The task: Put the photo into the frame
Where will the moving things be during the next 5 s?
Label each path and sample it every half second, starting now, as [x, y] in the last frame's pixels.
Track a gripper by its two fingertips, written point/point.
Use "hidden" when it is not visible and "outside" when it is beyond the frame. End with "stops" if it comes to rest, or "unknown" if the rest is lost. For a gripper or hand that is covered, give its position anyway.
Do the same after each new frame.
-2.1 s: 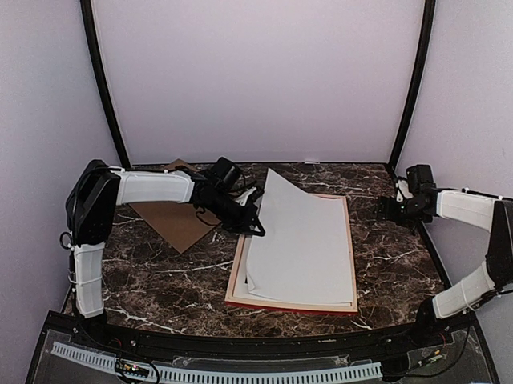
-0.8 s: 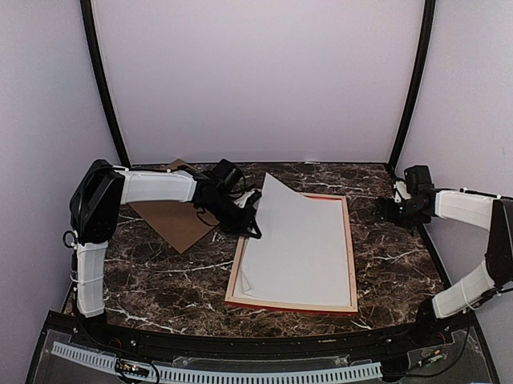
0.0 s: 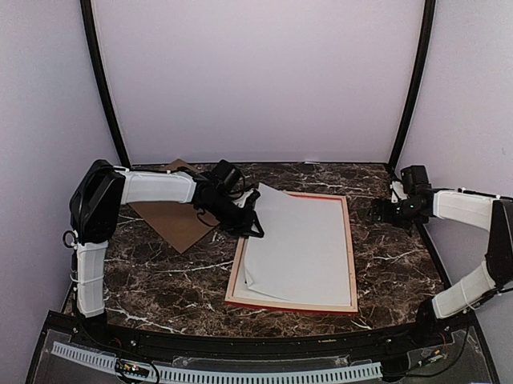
robot's left gripper: [256, 236]/[262, 235] [251, 236]/[264, 235] [242, 235]/[259, 235] [228, 239]/[249, 243] [225, 270]/[248, 276] [224, 276]/[246, 282] [221, 282]/[238, 288] [220, 282]/[236, 288] [215, 274]/[238, 284] [211, 254]/[237, 265] [166, 227]/[191, 224]
robot's right gripper: [366, 216]/[390, 221] [355, 217]/[379, 222] [328, 217]/[352, 218] [307, 232]/[331, 231] [306, 234]/[330, 233] [307, 234]/[331, 233] [307, 234]/[332, 232] [308, 234]/[333, 233] [310, 236]/[335, 234] [308, 229]/[334, 226] [262, 222]/[287, 215]

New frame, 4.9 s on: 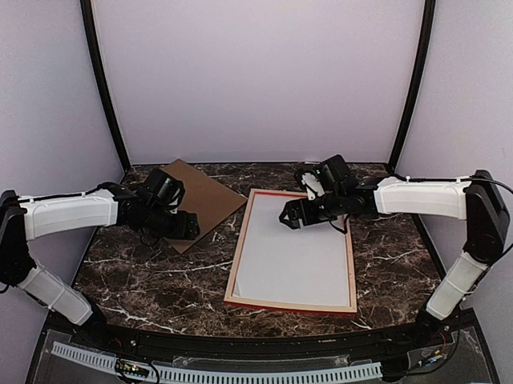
white photo sheet: [295, 247] [295, 247] [295, 247] [309, 243] [315, 242] [321, 241] [322, 241] [322, 241] [326, 241] stops
red-edged wooden picture frame: [295, 247] [295, 247] [295, 247] [309, 243] [315, 242] [321, 242] [322, 242] [322, 242] [326, 242] stops
brown backing board: [182, 200] [182, 200] [182, 200] [181, 209] [184, 219] [187, 229] [188, 233] [190, 231] [196, 231] [197, 218] [190, 215]
robot's left gripper: [173, 231]/[199, 232] [175, 224]/[196, 219] [188, 228]/[203, 223] [186, 246]/[196, 243] [174, 275]/[187, 272] [145, 252]/[166, 245] [135, 259]/[156, 248] [144, 252]/[160, 239] [150, 248]/[162, 236] [150, 223]/[160, 209] [151, 210]/[159, 194]
robot's right gripper: [280, 220]/[305, 215] [208, 246]/[231, 236] [204, 263]/[226, 252] [221, 252]/[245, 242] [237, 242]/[262, 233] [228, 237]/[253, 228] [222, 241]/[245, 234] [223, 241]/[246, 235] [232, 244]/[255, 239] [234, 245]/[256, 239] [227, 248]/[247, 243]

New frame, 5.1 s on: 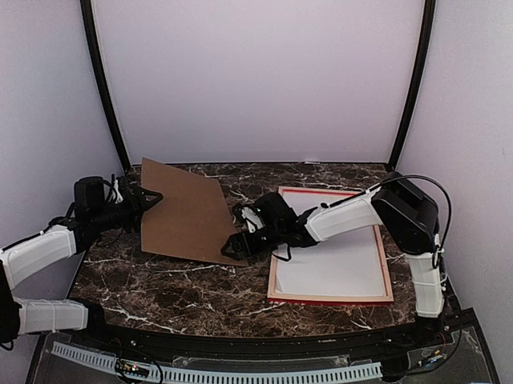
brown backing board: [188, 214] [184, 218] [168, 211] [168, 218] [179, 233] [183, 235] [186, 235] [179, 231] [160, 220] [169, 222] [181, 226]
robot's left gripper: [155, 212]/[162, 196] [152, 215]/[159, 204] [137, 199]/[149, 191] [132, 197]/[144, 192] [146, 221]/[157, 215] [147, 214]/[160, 207] [150, 215]/[159, 211] [154, 212]/[155, 212] [133, 193]/[134, 193] [141, 198]/[143, 197] [155, 201]/[163, 197]
robot's right gripper: [222, 253]/[242, 248] [217, 262]/[236, 256] [229, 255]/[252, 249] [235, 247]/[258, 241] [222, 257]/[243, 252] [223, 256]/[244, 251] [224, 255]/[245, 250] [224, 254]/[246, 249] [229, 249]/[252, 244] [223, 251]/[244, 249] [207, 250]/[226, 252]

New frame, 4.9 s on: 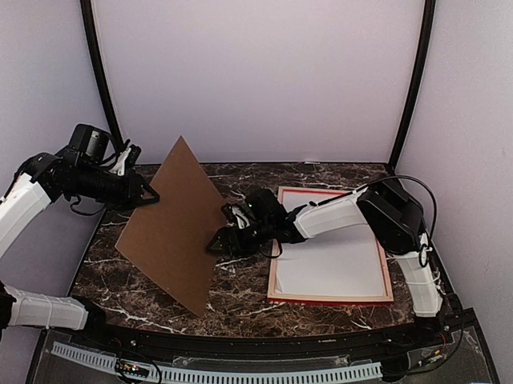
brown backing board: [180, 226] [196, 226] [207, 222] [214, 221] [220, 222] [226, 222] [233, 223] [243, 230] [241, 249] [242, 249] [246, 234]
robot's left gripper: [153, 201]/[159, 198] [174, 193]/[183, 186] [196, 191]/[206, 184] [208, 191]/[219, 186] [218, 192]/[229, 187] [229, 194]/[240, 190] [234, 195]/[248, 188] [222, 199]/[238, 194] [203, 240]/[222, 239] [177, 253]/[195, 249] [169, 247]/[187, 240]
robot's right gripper: [208, 250]/[227, 251] [214, 248]/[230, 253] [226, 240]/[241, 246] [232, 203]/[246, 212] [222, 140]/[236, 153] [225, 163]/[243, 174] [231, 170]/[248, 180] [247, 177]/[259, 185] [262, 204]/[269, 209] [263, 218]/[263, 219] [267, 202]/[267, 202]

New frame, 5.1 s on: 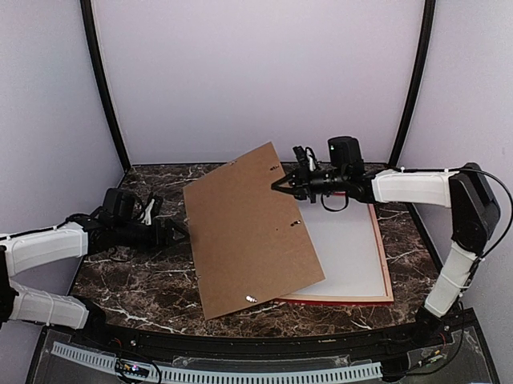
white photo sheet: [329, 242] [329, 242] [329, 242] [329, 242] [329, 242] [329, 242] [329, 242] [329, 242] [329, 242] [318, 243] [293, 246]
red-edged wooden picture frame: [329, 242] [329, 242] [329, 242] [329, 242] [329, 242] [329, 242] [329, 242] [329, 242] [329, 242] [318, 243] [293, 246]
brown backing board: [248, 229] [249, 218] [252, 219] [254, 216] [250, 214] [245, 215] [242, 216] [240, 216] [238, 217] stops
robot's left gripper: [173, 243]/[189, 236] [193, 235]/[200, 230] [198, 230]/[199, 228] [198, 225]/[199, 222] [198, 219]/[197, 216] [197, 214]/[196, 213] [190, 204]/[190, 204] [190, 205]/[190, 204] [191, 208]/[192, 208] [193, 209]/[193, 208] [191, 204]/[192, 203]
robot's right gripper: [273, 188]/[273, 188] [278, 175]/[279, 176] [285, 176]/[286, 177] [288, 175]/[288, 176] [286, 174]/[286, 174] [283, 174]/[285, 179] [307, 176]/[317, 188] [376, 208]/[391, 221] [372, 221]/[385, 234] [360, 221]/[372, 231] [331, 227]/[344, 235]

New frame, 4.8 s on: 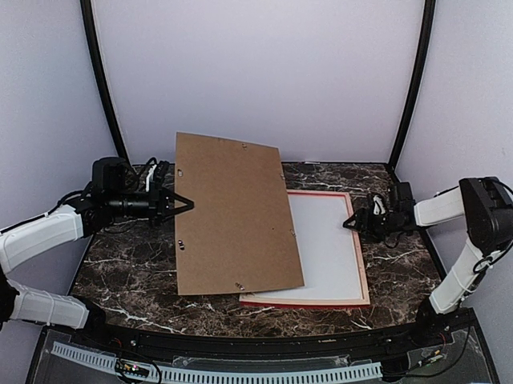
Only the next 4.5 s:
white photo sheet: [305, 245] [278, 247] stops
red-edged wooden picture frame: [305, 245] [278, 247] stops
brown backing board: [236, 214] [236, 217] [252, 222] [270, 227] [277, 229] [277, 232] [277, 232] [278, 233] [280, 237] [280, 241]
robot's left gripper: [192, 205]/[192, 205] [193, 207]/[194, 206] [207, 213]/[208, 212] [232, 216]/[232, 215] [240, 215]/[241, 214] [241, 218]/[241, 217] [242, 219]/[242, 218] [243, 222]/[243, 221] [245, 228]/[247, 223] [241, 238]/[249, 225]
robot's right gripper: [344, 225]/[356, 233] [320, 225]/[333, 232] [323, 211]/[338, 218] [338, 206]/[354, 213] [341, 211]/[356, 219] [340, 213]/[355, 221] [340, 214]/[355, 222] [340, 216]/[354, 224] [336, 221]/[350, 230] [330, 225]/[345, 233]

